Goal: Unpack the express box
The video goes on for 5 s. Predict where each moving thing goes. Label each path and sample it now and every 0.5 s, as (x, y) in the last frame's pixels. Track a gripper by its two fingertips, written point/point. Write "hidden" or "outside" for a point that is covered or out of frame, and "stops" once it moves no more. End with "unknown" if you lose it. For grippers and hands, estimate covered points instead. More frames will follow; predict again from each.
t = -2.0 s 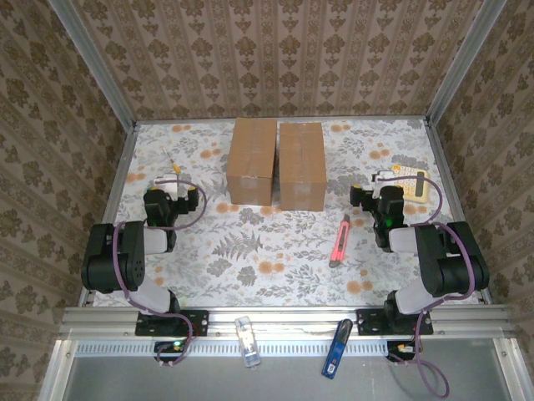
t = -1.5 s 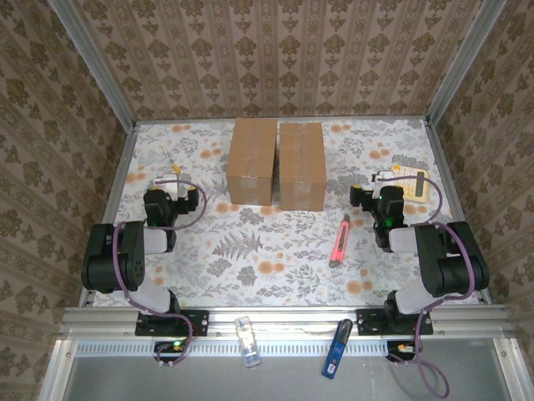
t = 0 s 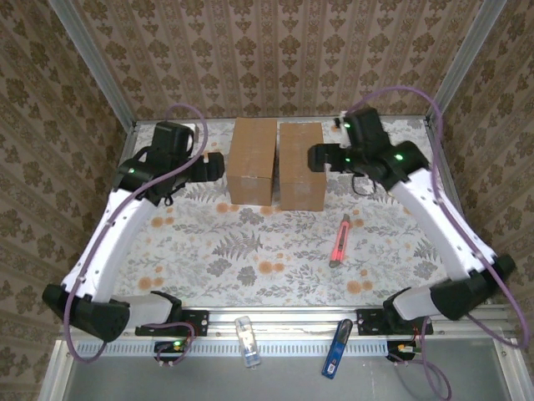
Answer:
taped brown cardboard box: (252, 161) (252, 161) (252, 161) (252, 161) (252, 161) (251, 162) (249, 166) (252, 182) (255, 194) stops
robot's left gripper: (183, 165)/(216, 163) (197, 172)/(225, 168) (205, 170)/(228, 164) (211, 167)/(233, 161) (218, 161)/(239, 155) (225, 160)/(242, 154) (227, 170)/(240, 164) (228, 193)/(243, 189) (238, 208)/(255, 205) (220, 198)/(247, 196) (191, 196)/(220, 191)
robot's right gripper: (314, 157)/(348, 156) (267, 152)/(287, 151) (254, 158)/(271, 158) (256, 163)/(276, 164) (253, 161)/(274, 163) (252, 160)/(273, 163) (254, 162)/(271, 164) (255, 176)/(270, 176) (262, 189)/(282, 188) (261, 182)/(289, 182) (281, 192)/(308, 194)

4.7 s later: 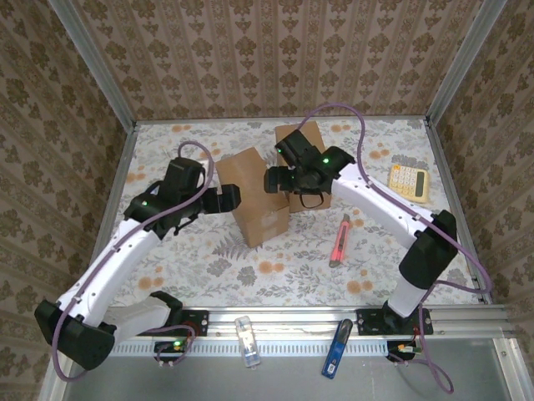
taped brown cardboard box: (303, 165) (303, 159) (303, 152) stops
robot's left gripper: (207, 198)/(235, 195) (189, 195)/(218, 190) (181, 193)/(210, 187) (189, 175)/(212, 167) (198, 139)/(215, 130) (208, 152)/(225, 145) (209, 163)/(227, 156) (213, 165)/(231, 159) (211, 161)/(232, 155) (197, 137)/(220, 132) (201, 154)/(226, 150)
robot's right gripper: (271, 184)/(300, 185) (285, 183)/(311, 187) (290, 171)/(316, 176) (293, 177)/(320, 181) (295, 215)/(321, 215) (286, 217)/(312, 217) (286, 213)/(312, 214) (300, 210)/(327, 212) (331, 234)/(356, 239) (330, 248)/(349, 254) (335, 250)/(349, 255)

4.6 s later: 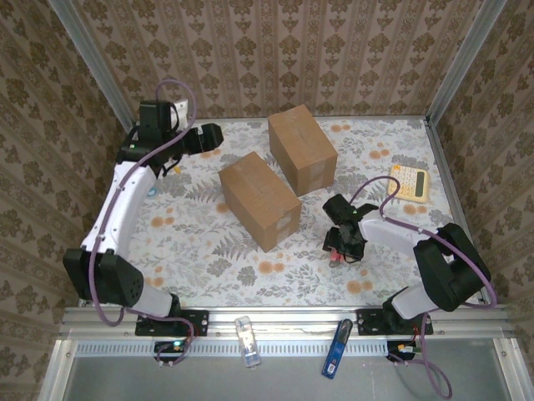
pink utility knife: (340, 241) (341, 242) (341, 242) (334, 217) (318, 201) (302, 196) (295, 193) (292, 192) (286, 188) (283, 183) (282, 179)
robot's left gripper: (196, 140)/(220, 135) (205, 156)/(229, 153) (218, 162)/(244, 165) (239, 169)/(263, 173) (275, 173)/(296, 176) (289, 177)/(306, 180) (296, 176)/(301, 176) (298, 176)/(300, 176) (284, 164)/(286, 164) (286, 160)/(288, 160) (284, 156)/(285, 156)
robot's right gripper: (330, 249)/(349, 255) (336, 251)/(348, 255) (338, 251)/(347, 254) (334, 222)/(342, 224) (314, 216)/(322, 216) (298, 208)/(304, 208) (293, 208)/(299, 207) (286, 206)/(302, 205) (280, 199)/(292, 196) (278, 190)/(282, 187) (279, 182)/(281, 180)

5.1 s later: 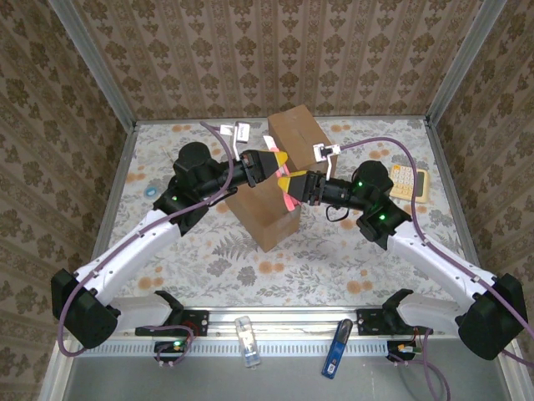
taped brown cardboard box: (260, 200) (260, 200) (260, 200) (260, 200) (260, 200) (260, 200) (260, 200) (269, 211) stops
pink utility knife: (282, 179) (282, 177) (285, 174) (285, 157) (280, 167) (280, 174) (282, 179) (280, 182) (285, 188) (274, 185) (271, 185)
robot's left gripper: (284, 155)/(285, 155) (283, 153)/(284, 154) (272, 153)/(283, 156) (215, 157)/(235, 157) (189, 169)/(204, 163) (203, 145)/(210, 141) (230, 154)/(237, 152) (236, 172)/(243, 170) (202, 162)/(216, 157) (213, 195)/(231, 187) (225, 195)/(240, 184)
robot's right gripper: (278, 181)/(280, 179) (277, 179)/(278, 178) (279, 177)/(280, 176) (279, 159)/(283, 159) (276, 171)/(282, 168) (277, 177)/(282, 174) (279, 183)/(283, 180) (277, 186)/(282, 183) (282, 191)/(286, 188) (272, 188)/(276, 185) (269, 189)/(273, 186)

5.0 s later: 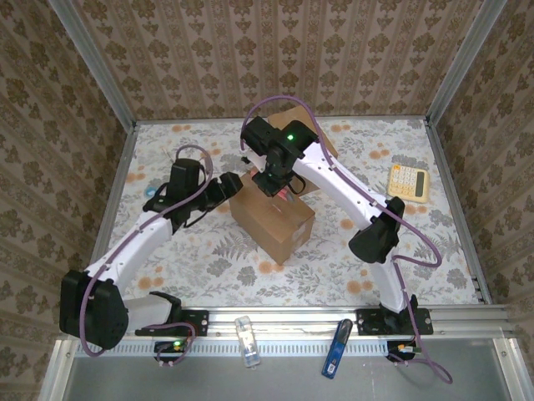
pink utility knife: (271, 185) (271, 185) (270, 185) (269, 187) (268, 188) (267, 190) (266, 190) (265, 192) (266, 194) (270, 200) (270, 201)
robot's left gripper: (225, 195)/(240, 184) (236, 210)/(251, 197) (240, 211)/(252, 199) stops
robot's right gripper: (269, 189)/(273, 186) (270, 188)/(274, 185) (269, 191)/(273, 187) (273, 189)/(278, 185) (269, 192)/(273, 188) (266, 194)/(270, 190) (266, 194)/(270, 190) (267, 196)/(271, 192) (268, 198)/(273, 194) (274, 204)/(278, 201) (275, 205)/(279, 201)

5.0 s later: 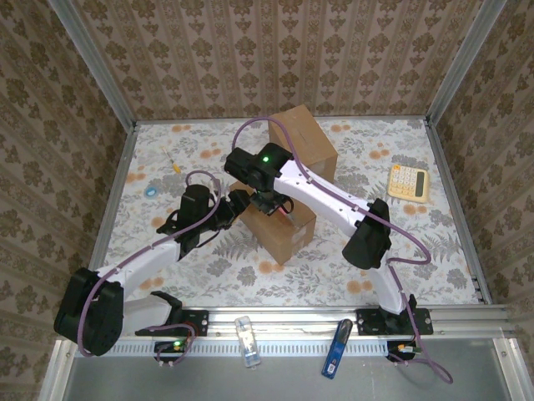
pink utility knife: (270, 201) (275, 205) (282, 211) (285, 215) (287, 219) (290, 221) (295, 225) (293, 225) (294, 228) (297, 236) (302, 246)
robot's right gripper: (275, 205)/(279, 201) (280, 209)/(284, 205) (286, 216)/(290, 212) (286, 219)/(291, 216) (291, 226)/(295, 223) (293, 228)/(298, 225) (296, 233)/(300, 229) (296, 234)/(300, 231) (294, 238)/(298, 235) (297, 247)/(302, 244) (301, 258)/(307, 256)

